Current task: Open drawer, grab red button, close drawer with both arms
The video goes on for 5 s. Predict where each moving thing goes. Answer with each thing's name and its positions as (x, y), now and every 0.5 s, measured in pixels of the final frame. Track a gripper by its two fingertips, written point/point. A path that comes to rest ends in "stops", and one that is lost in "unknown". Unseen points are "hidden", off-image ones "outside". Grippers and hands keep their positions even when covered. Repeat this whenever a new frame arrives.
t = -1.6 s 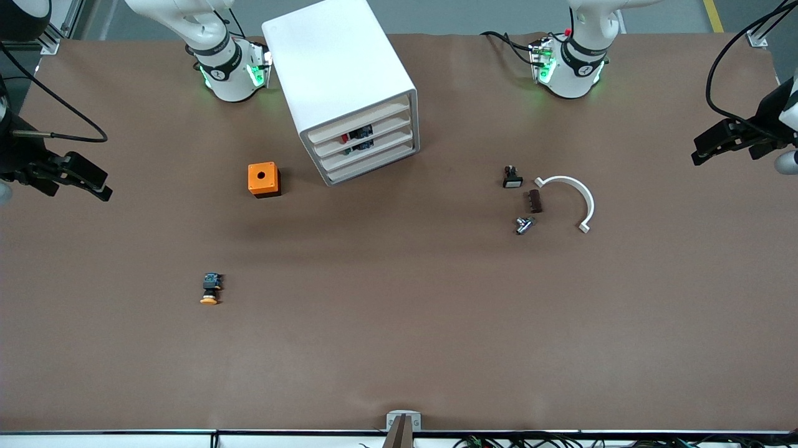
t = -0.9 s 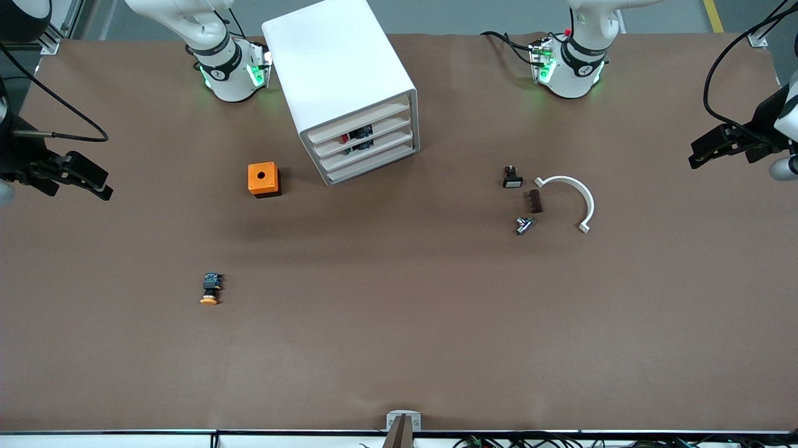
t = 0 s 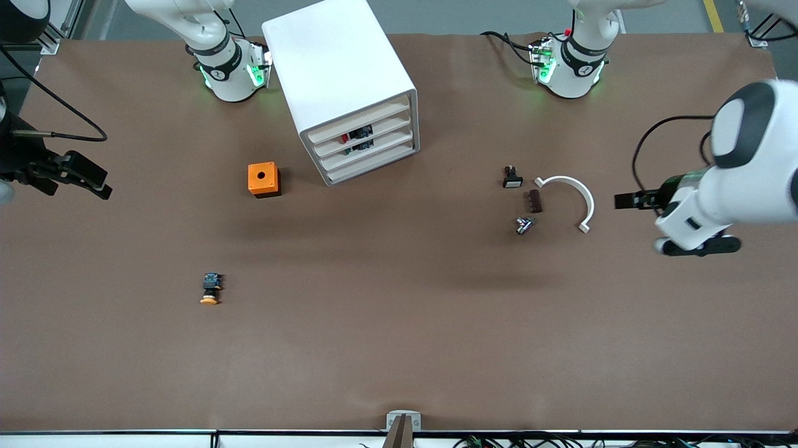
white drawer: (347, 97) (347, 97) (347, 97) (347, 97) (347, 97) (347, 97) (347, 97) (347, 98) (350, 103) (363, 131) (368, 143)
red button with black body: (357, 134) (357, 134) (357, 134) (357, 134) (357, 134) (357, 134) (357, 134) (358, 135) (361, 139) (377, 166) (378, 179)
robot's left gripper: (619, 202)/(662, 199) (571, 208)/(610, 194) (524, 208)/(550, 179) (477, 198)/(488, 163) (435, 183)/(442, 151) (400, 173)/(395, 152) (385, 154)/(380, 139) (377, 138)/(374, 129) (379, 136)/(378, 132) (399, 170)/(398, 167) (412, 187)/(412, 179)
robot's right gripper: (57, 191)/(108, 195) (61, 188)/(111, 191) (66, 189)/(115, 193) (67, 190)/(116, 194) (77, 190)/(124, 197) (104, 195)/(148, 206) (139, 208)/(177, 222) (178, 213)/(213, 230) (227, 215)/(259, 236) (276, 213)/(305, 236) (329, 191)/(356, 216)

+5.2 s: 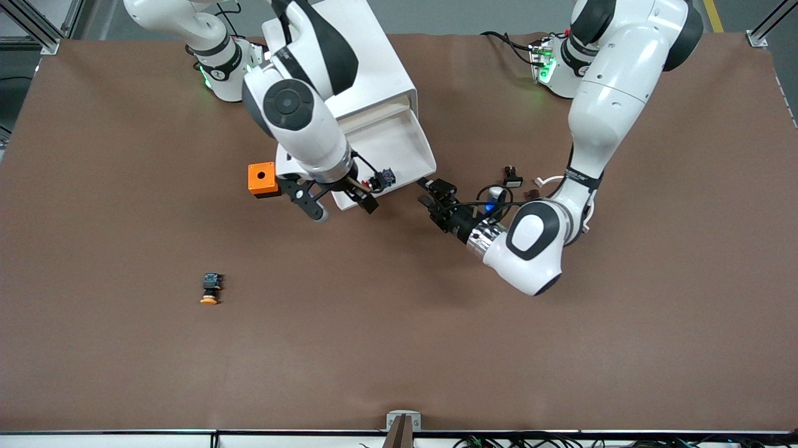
red button with black body: (379, 183) (379, 183) (379, 183) (379, 183) (374, 188) (342, 207) (283, 242) (242, 265) (226, 287) (232, 297) (237, 299)
robot's left gripper: (419, 195)/(419, 181) (474, 232)/(472, 203) (526, 246)/(527, 210) (540, 246)/(547, 206) (545, 246)/(553, 206) (545, 246)/(553, 205) (529, 251)/(542, 212) (501, 251)/(519, 216) (484, 253)/(504, 222) (467, 248)/(493, 221) (456, 243)/(485, 220)
robot's right gripper: (340, 182)/(367, 207) (363, 166)/(387, 191) (368, 168)/(389, 191) (377, 174)/(387, 186) (377, 175)/(387, 186) (343, 195)/(355, 206) (274, 232)/(288, 241) (227, 256)/(243, 261) (219, 280)/(234, 283) (226, 292)/(240, 294) (230, 292)/(244, 294)

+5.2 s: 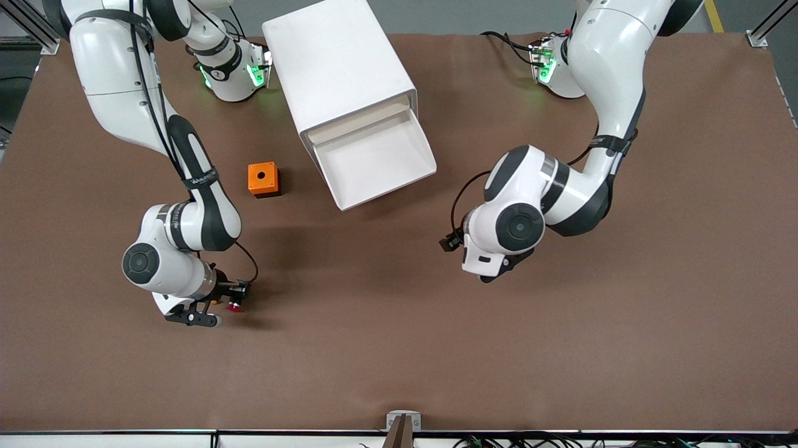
white drawer: (369, 147) (369, 147) (368, 146) (366, 142) (355, 120) (347, 97) stops
robot's left gripper: (449, 237)/(479, 217) (414, 216)/(446, 201) (395, 209)/(429, 201) (380, 194)/(413, 186) (366, 178)/(399, 171) (351, 158)/(383, 150) (352, 162)/(384, 153) (458, 242)/(489, 221) (511, 264)/(544, 240) (640, 244)/(684, 225) (691, 226)/(738, 209)
robot's right gripper: (230, 292)/(244, 293) (222, 298)/(243, 301) (193, 310)/(227, 314) (162, 303)/(199, 305) (125, 264)/(167, 265) (80, 227)/(126, 228) (58, 203)/(109, 205) (43, 185)/(95, 188) stops

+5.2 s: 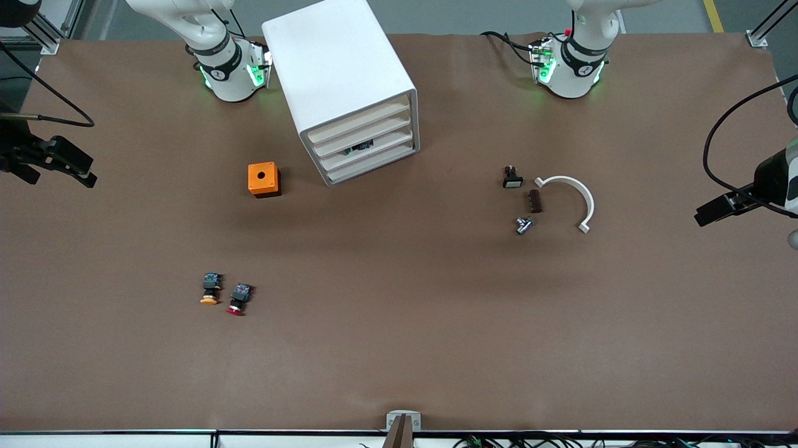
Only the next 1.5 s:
robot's left gripper: (700, 222)/(747, 205) (707, 211)/(755, 196) (700, 186)/(750, 173) (680, 150)/(730, 138)

